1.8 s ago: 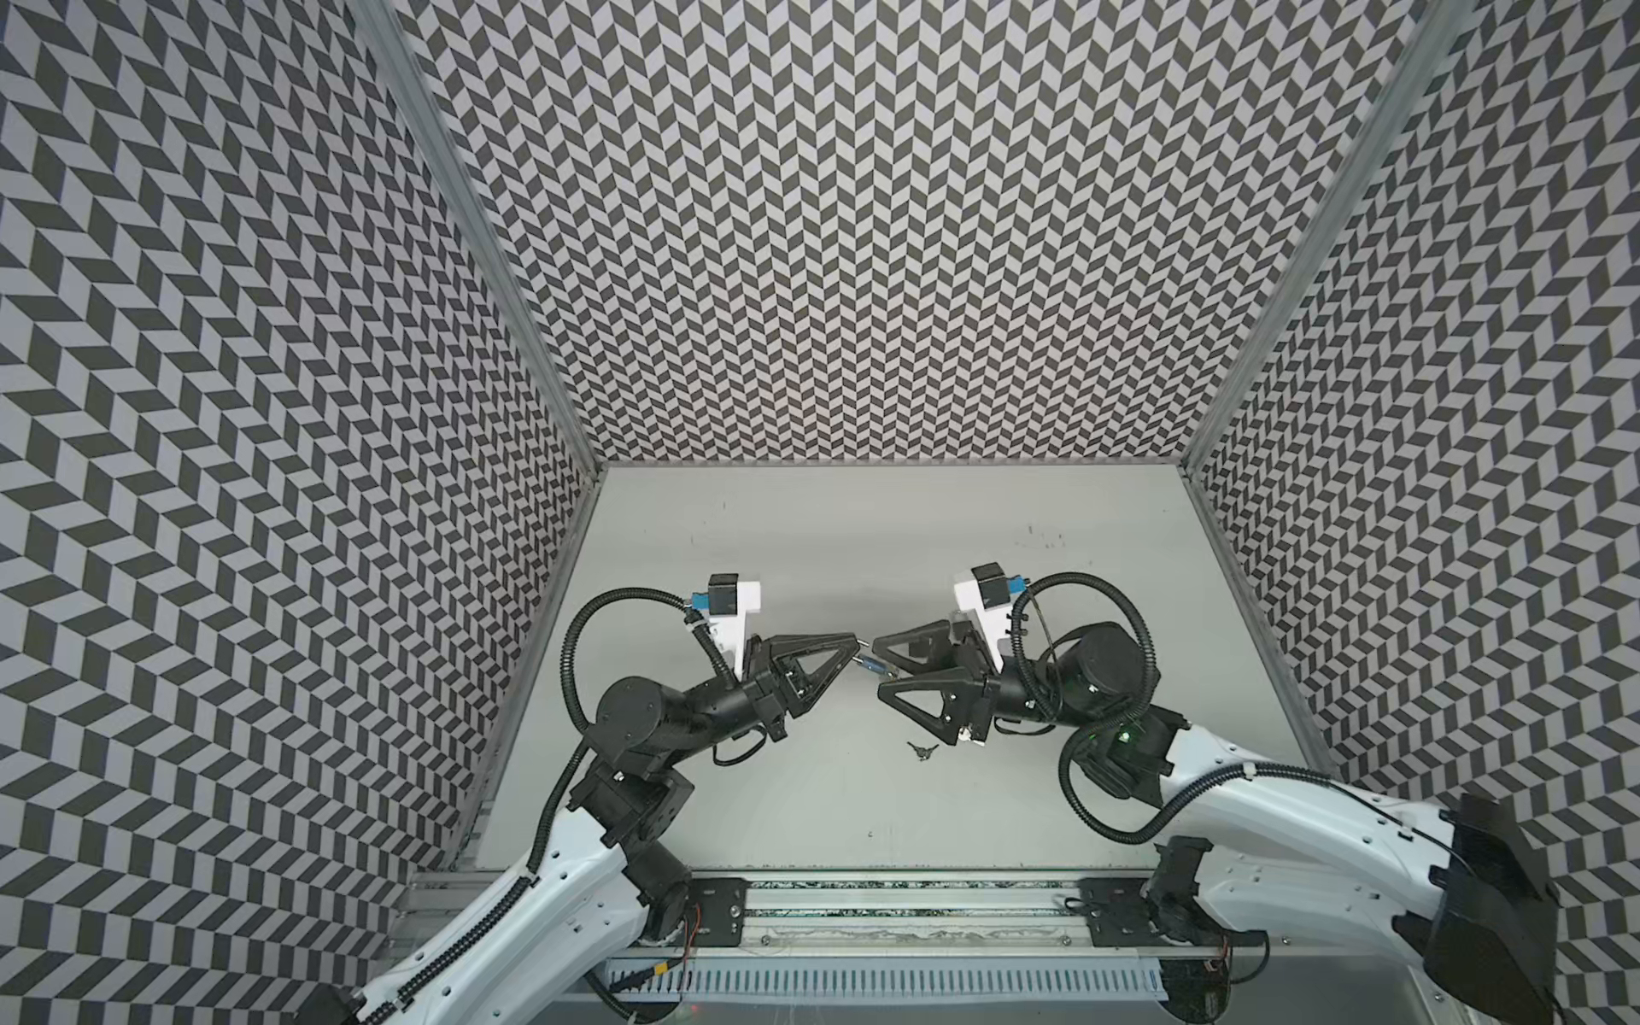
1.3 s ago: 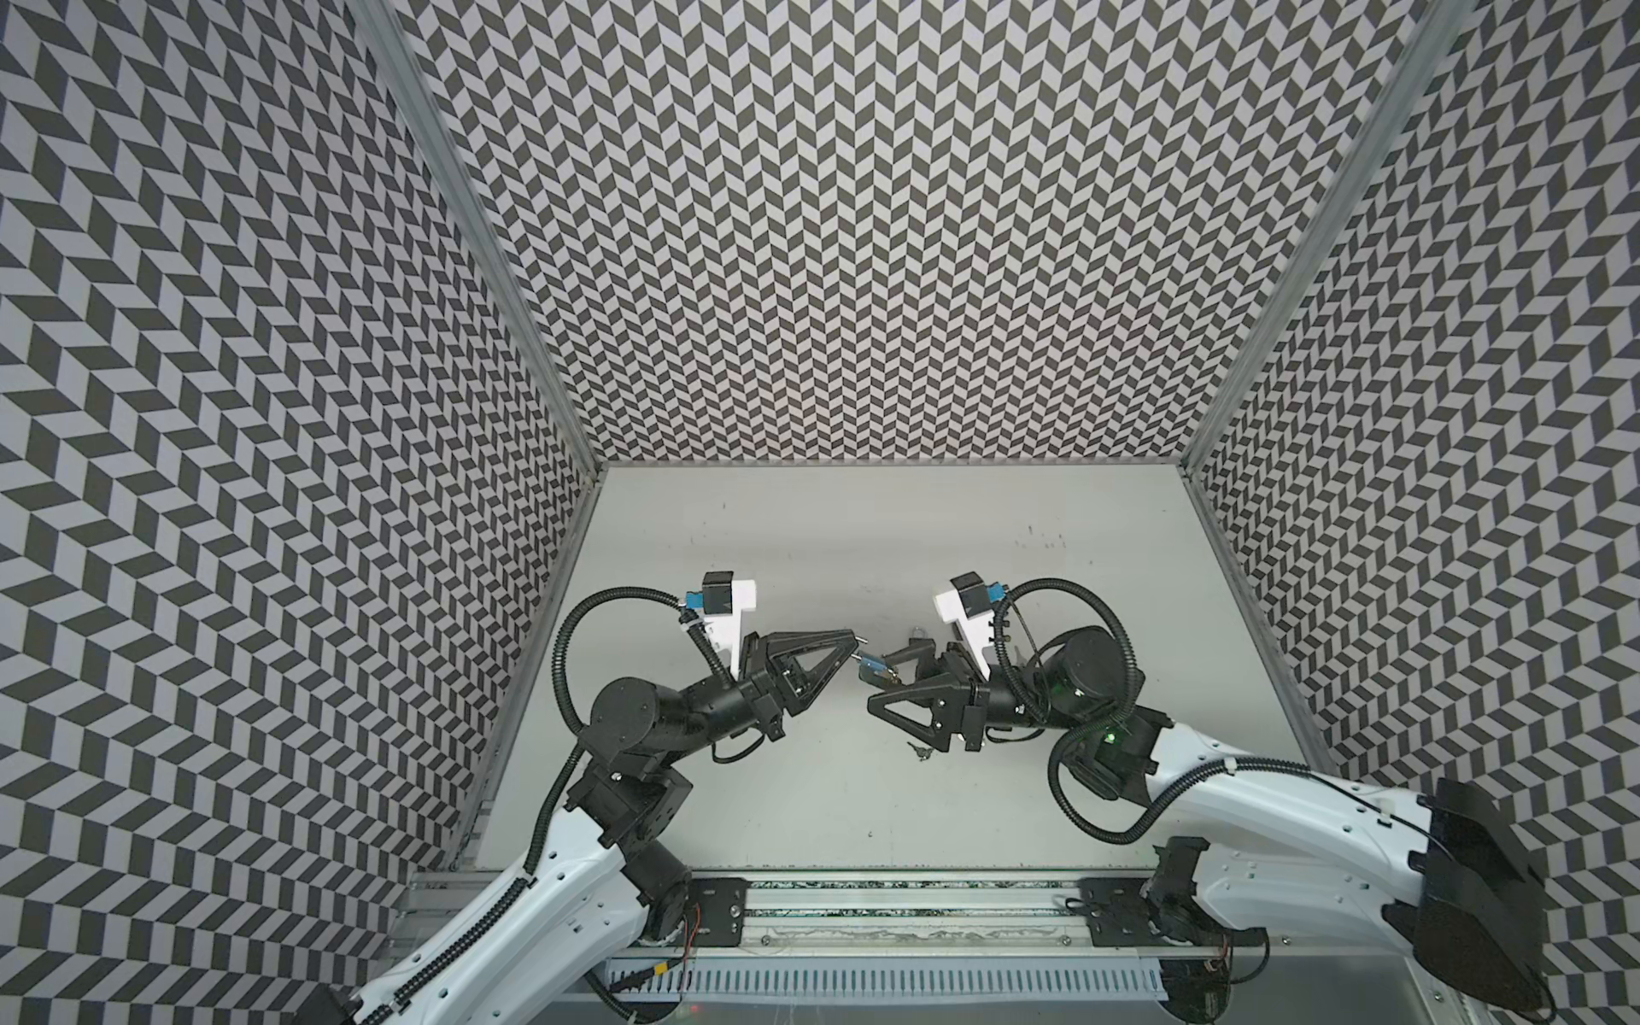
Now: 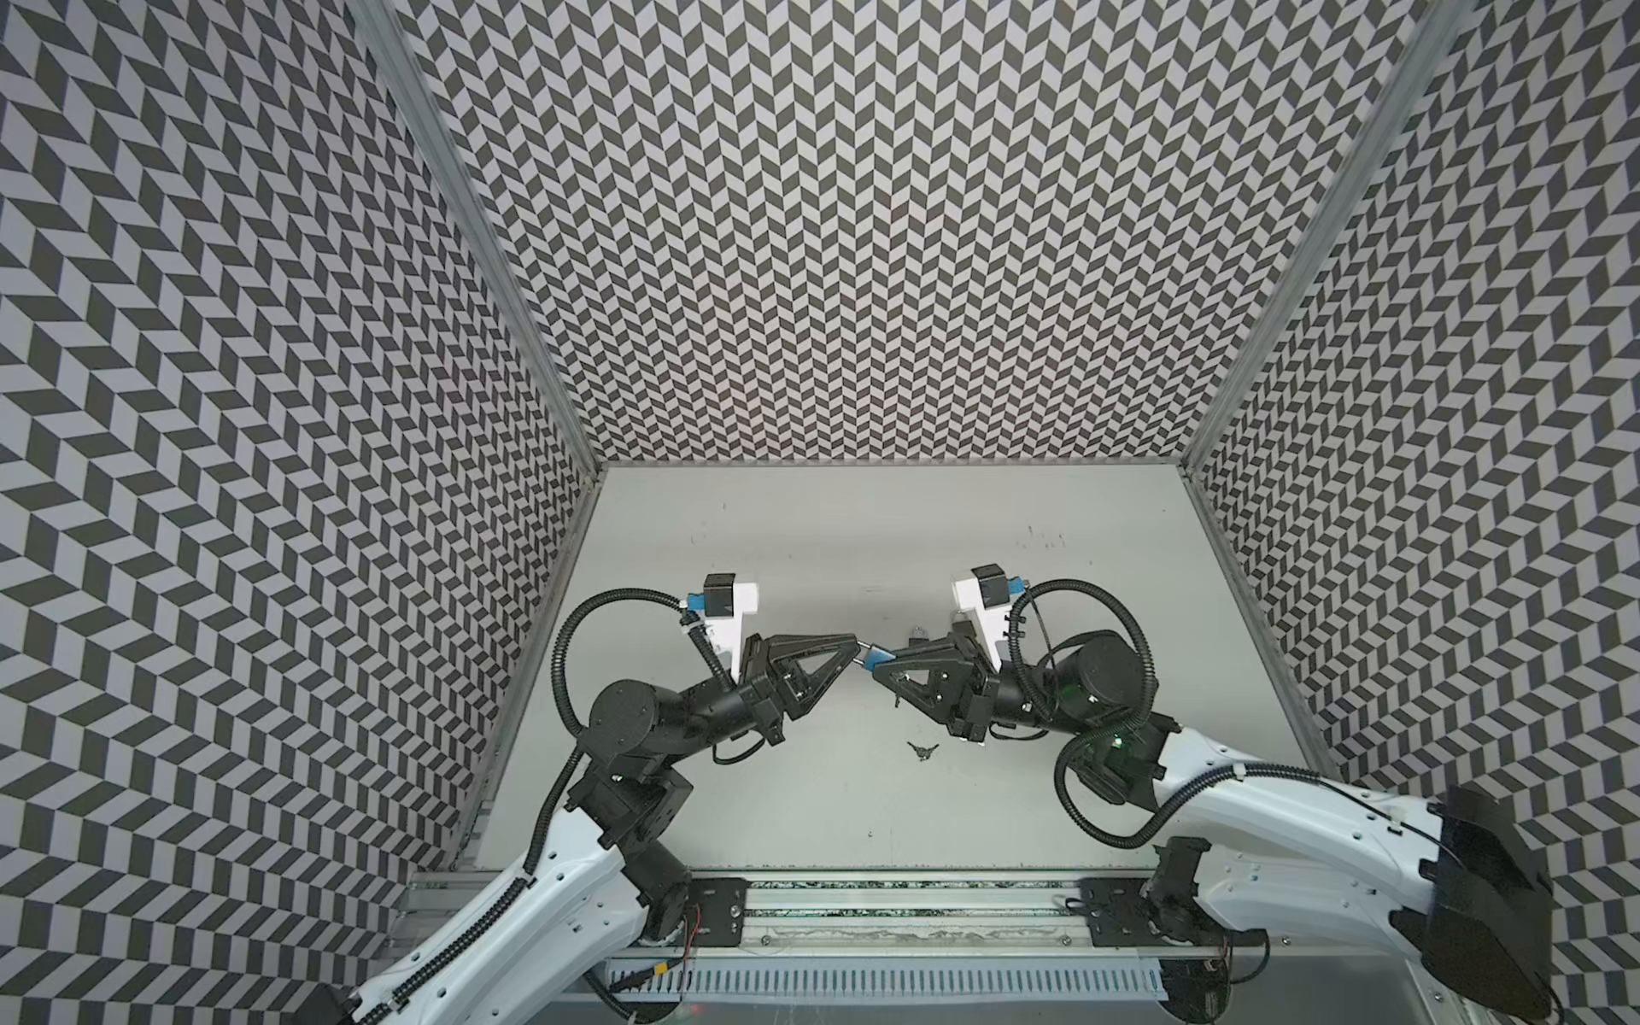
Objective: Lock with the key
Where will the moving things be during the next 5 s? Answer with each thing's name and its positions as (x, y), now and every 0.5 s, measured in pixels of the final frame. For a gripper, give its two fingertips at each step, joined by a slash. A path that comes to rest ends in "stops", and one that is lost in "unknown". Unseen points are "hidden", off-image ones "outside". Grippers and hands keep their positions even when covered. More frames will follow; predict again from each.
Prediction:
blue padlock: (876, 656) (880, 655) (883, 654) (892, 663) (901, 675) (910, 683) stops
robot's left gripper: (856, 640)/(856, 641) (857, 658)/(858, 659) (868, 662)/(868, 664) (883, 672)/(883, 674) (890, 688)/(892, 699) (888, 669)/(895, 734) (882, 651)/(897, 720) (888, 666)/(895, 700) (894, 683)/(895, 685) (899, 690)/(899, 692) (912, 698)/(912, 700)
robot's right gripper: (873, 670)/(873, 666) (881, 676)/(881, 672) (878, 671)/(878, 665) (886, 658)/(886, 650) (906, 679)/(906, 671) (915, 678)/(914, 670) (919, 687)/(917, 679) stops

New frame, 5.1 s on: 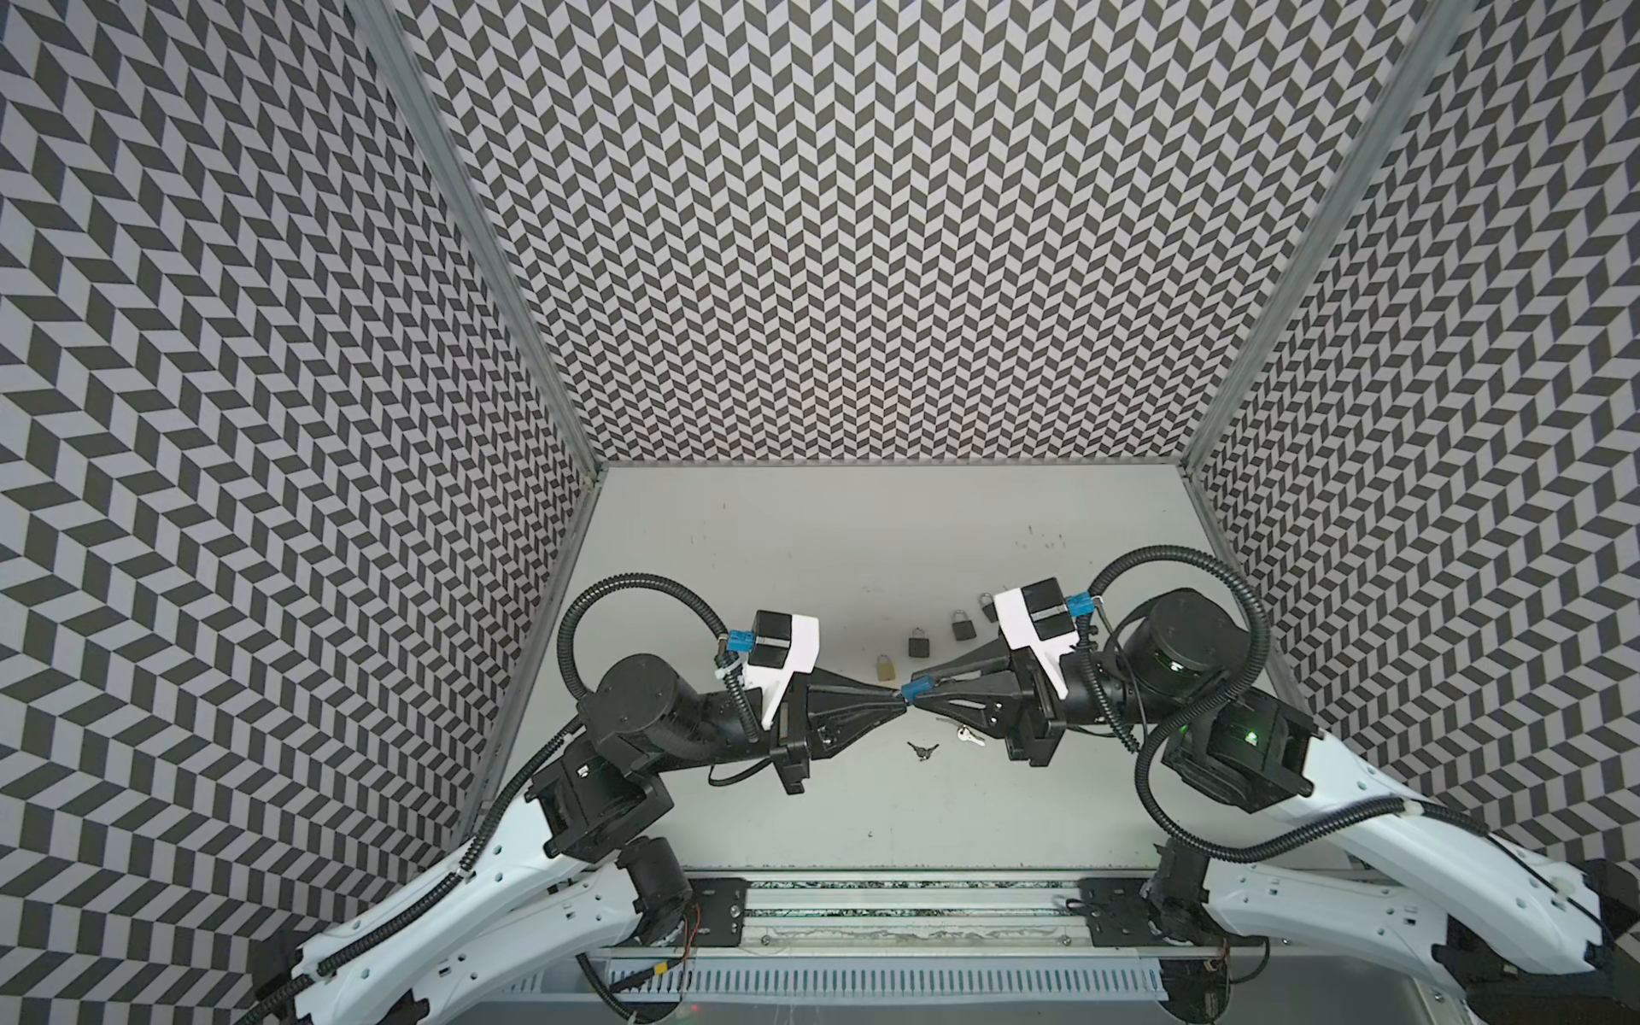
blue padlock: (912, 689) (912, 692) (915, 692) (915, 692) (910, 694) (866, 638) (812, 641) (812, 646) (812, 651) (812, 646) (864, 641)
small keys on a ring: (940, 687) (943, 687) (946, 684) (946, 684) (946, 689) (953, 653) (915, 758) (899, 765) (884, 771) stops
robot's left gripper: (905, 699)/(906, 701) (899, 698)/(899, 701) (901, 699)/(902, 702) (901, 700)/(901, 703) (892, 696)/(892, 699) (856, 648)/(857, 650) (808, 654)/(809, 654) (805, 659)/(806, 659) (809, 663)/(810, 663) (807, 658)/(809, 658) (852, 650)/(853, 651)
robot's right gripper: (913, 698)/(912, 688) (924, 731)/(918, 680) (945, 704)/(945, 667) (945, 684)/(945, 682) (952, 688)/(952, 685) (957, 653)/(958, 651) (920, 756)/(921, 755) (887, 767)/(888, 766) (888, 767)/(888, 767) (881, 751)/(899, 740) (909, 674)/(926, 634)

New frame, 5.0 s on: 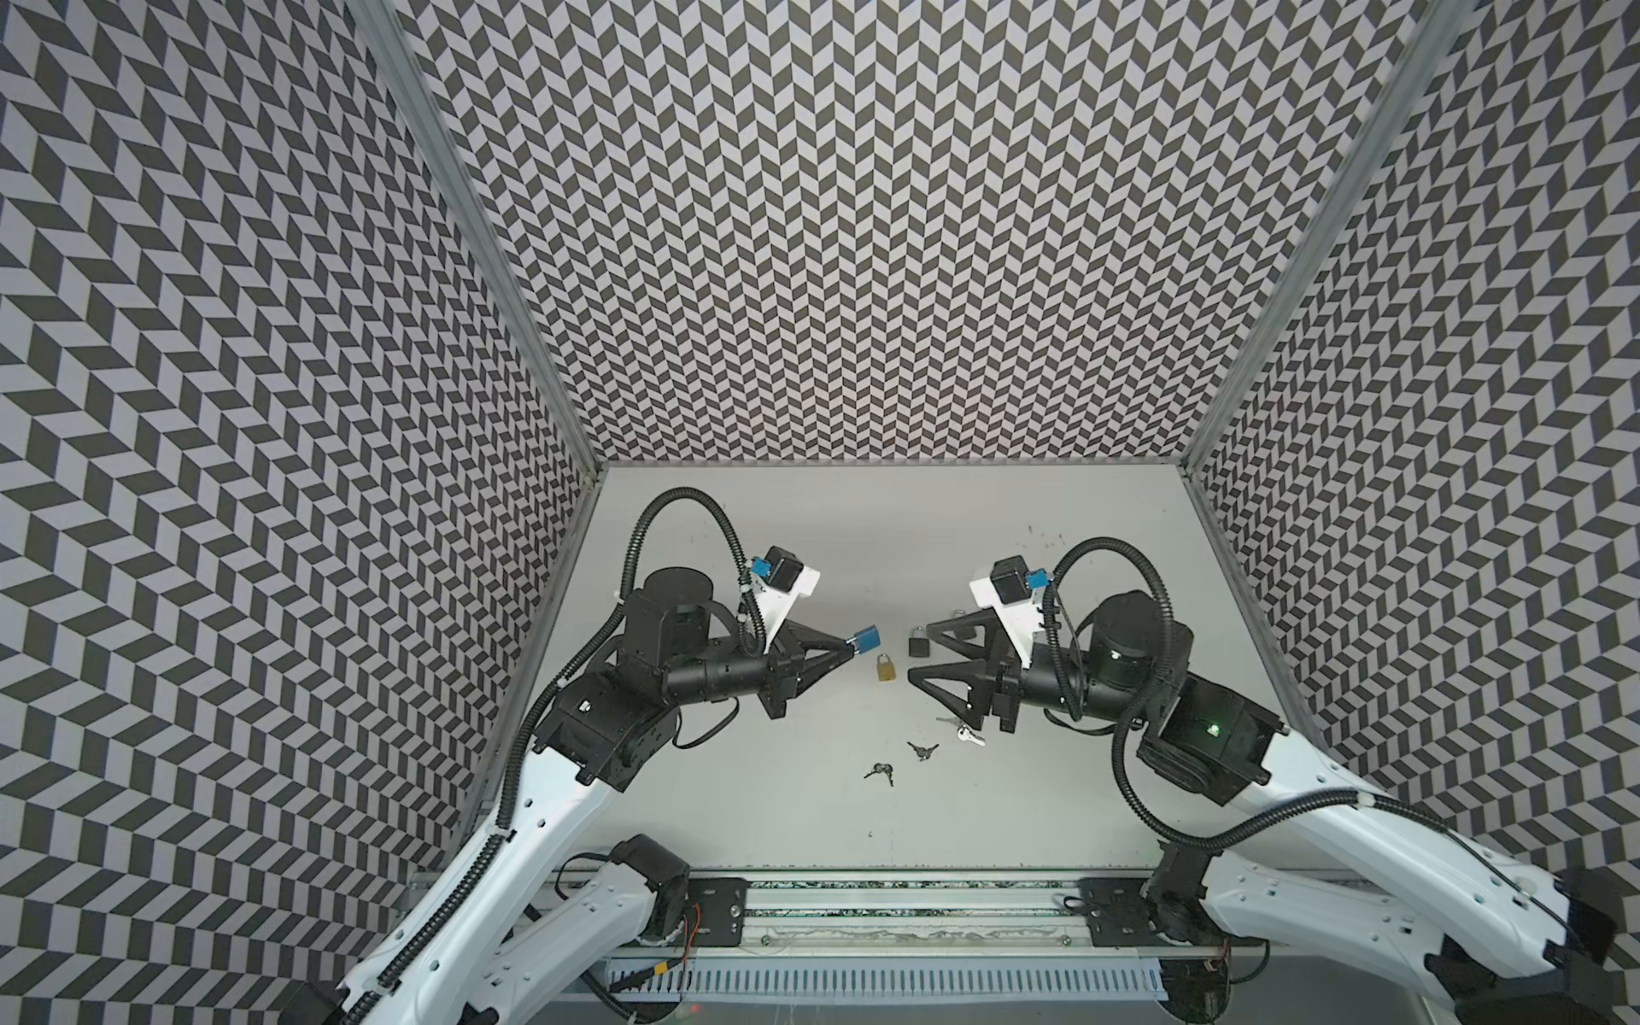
blue padlock: (864, 641) (910, 694) (917, 717) (917, 717) (913, 702) (898, 694) (871, 700) (856, 692) stops
robot's left gripper: (852, 650)/(853, 651) (895, 699)/(896, 701) (903, 721)/(903, 723) (905, 725)/(905, 727) (862, 635)/(900, 704) (782, 640)/(838, 645) (769, 639)/(824, 638) (767, 639)/(822, 638) (766, 639)/(820, 638) (757, 645)/(812, 640) (731, 600)/(794, 603)
robot's right gripper: (909, 674)/(926, 634) (918, 720)/(928, 664) (921, 734)/(921, 704) (922, 729)/(922, 724) (921, 699)/(923, 694) (898, 706)/(901, 705) (866, 705)/(870, 705) (850, 693)/(854, 692) (848, 691)/(857, 691) (852, 684)/(871, 684) (993, 548)/(1047, 565)

